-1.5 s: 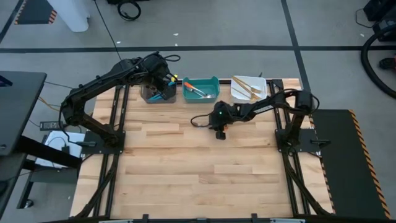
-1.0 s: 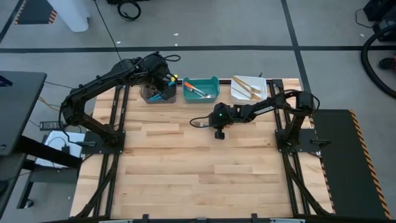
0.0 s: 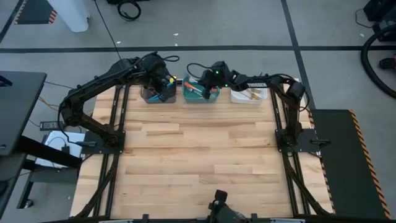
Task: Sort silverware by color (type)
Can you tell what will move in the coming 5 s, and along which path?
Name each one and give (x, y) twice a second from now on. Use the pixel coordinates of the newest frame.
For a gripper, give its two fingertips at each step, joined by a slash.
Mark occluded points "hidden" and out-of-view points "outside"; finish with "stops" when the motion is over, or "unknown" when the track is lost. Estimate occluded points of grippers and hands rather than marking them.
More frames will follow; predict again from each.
robot's left gripper: (164, 87)/(167, 89) (161, 90)/(163, 92) (158, 99)/(160, 101) (153, 107)/(155, 109) (153, 113)/(155, 115) (154, 119)/(155, 120) (153, 121)/(154, 122) (153, 120)/(153, 120) (153, 120)/(153, 120) (154, 112)/(154, 113) (151, 107)/(151, 108)
robot's right gripper: (197, 83)/(198, 82) (202, 86)/(203, 83) (212, 64)/(214, 61) (232, 75)/(233, 72) (237, 90)/(239, 88) (239, 101)/(240, 99) (240, 108)/(241, 107) (240, 109)/(240, 107) (241, 108)/(242, 105) (253, 100)/(254, 97) (263, 99)/(264, 96)

